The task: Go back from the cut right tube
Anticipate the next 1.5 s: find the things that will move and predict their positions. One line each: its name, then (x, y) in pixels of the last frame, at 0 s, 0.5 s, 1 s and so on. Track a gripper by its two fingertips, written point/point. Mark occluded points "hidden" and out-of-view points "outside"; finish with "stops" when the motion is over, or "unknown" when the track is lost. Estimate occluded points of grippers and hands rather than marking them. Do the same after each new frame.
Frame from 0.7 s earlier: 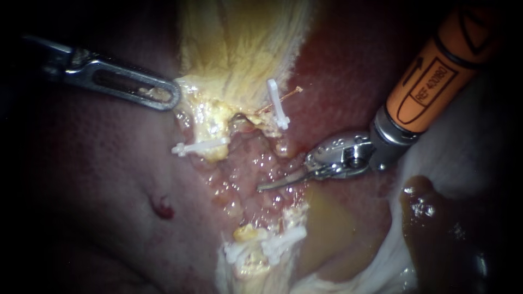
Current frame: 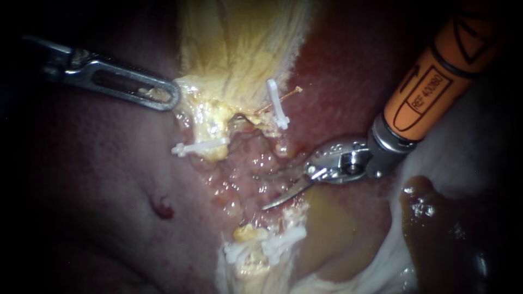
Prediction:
right gripper: (253, 177)/(262, 208) (256, 174)/(265, 208) (290, 159)/(298, 203) (323, 143)/(329, 189)

